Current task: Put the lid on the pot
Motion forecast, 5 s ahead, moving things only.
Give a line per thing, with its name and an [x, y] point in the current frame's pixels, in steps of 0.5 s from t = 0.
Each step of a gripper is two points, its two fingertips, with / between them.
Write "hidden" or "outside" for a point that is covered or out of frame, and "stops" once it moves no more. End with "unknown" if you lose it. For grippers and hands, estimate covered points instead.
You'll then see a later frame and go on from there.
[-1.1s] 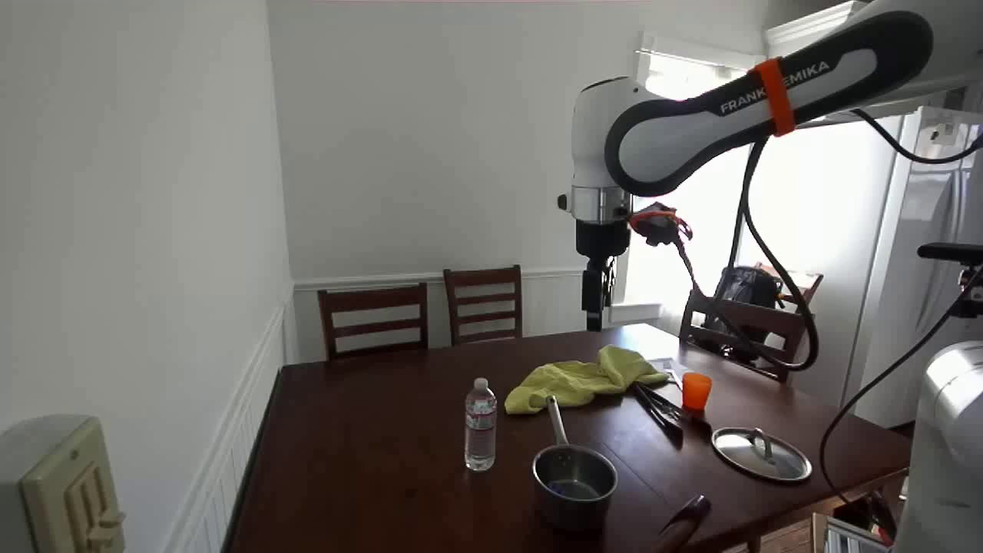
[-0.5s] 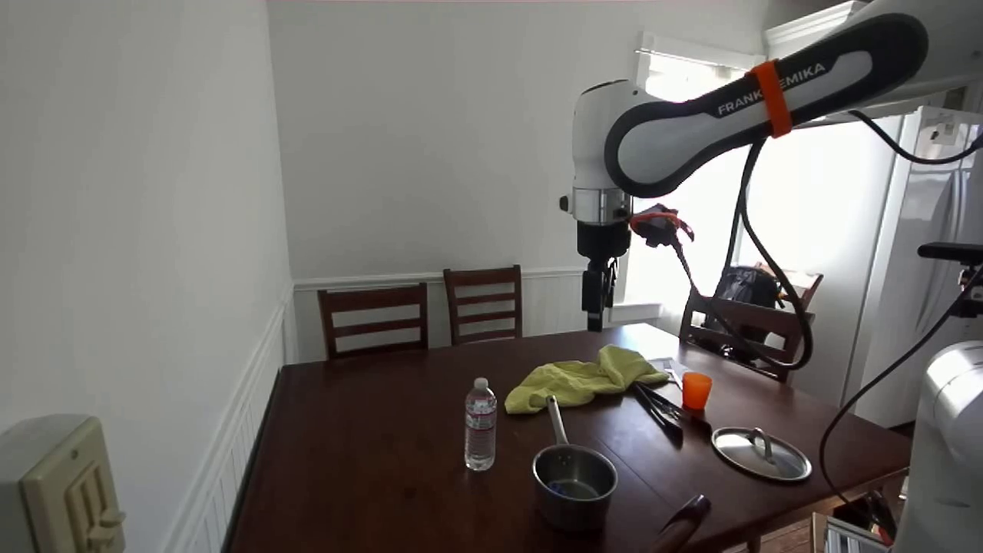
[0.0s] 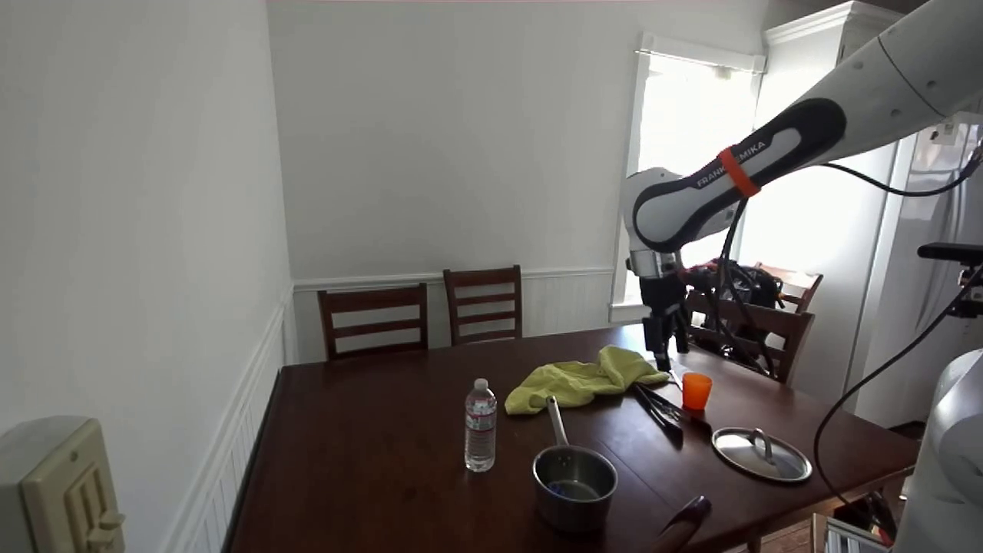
gripper: [682, 351]/[665, 369] [780, 386]/[749, 397] [785, 387]/[752, 396] [783, 385]/[742, 385] [803, 416]/[759, 412] [809, 424]/[767, 422] [802, 420]/[761, 418] [775, 422]/[738, 420] [772, 434]/[753, 434] [764, 439]/[753, 440] [773, 430]/[767, 431]

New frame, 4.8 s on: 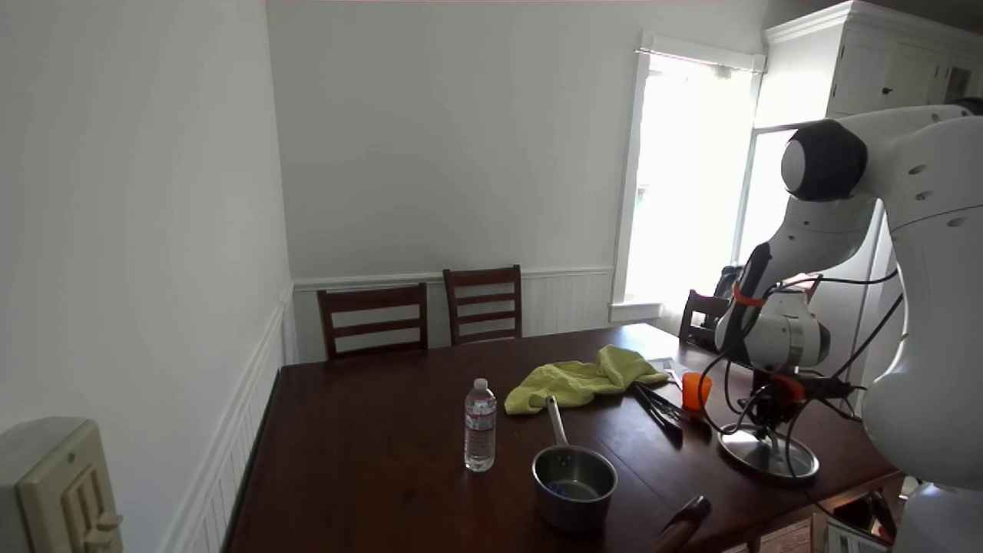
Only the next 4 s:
metal pot lid: [768, 453] [747, 412] [705, 384] [675, 389] [608, 424] [561, 449] [561, 455] [567, 465] [576, 475]
gripper: [768, 436]/[762, 436] [762, 404]/[757, 405] [693, 367]/[689, 368] [679, 369]/[677, 371] [588, 404]/[587, 407] [555, 430]/[555, 435] [555, 436]/[555, 440] [561, 446]/[561, 451] [569, 453]/[569, 460]

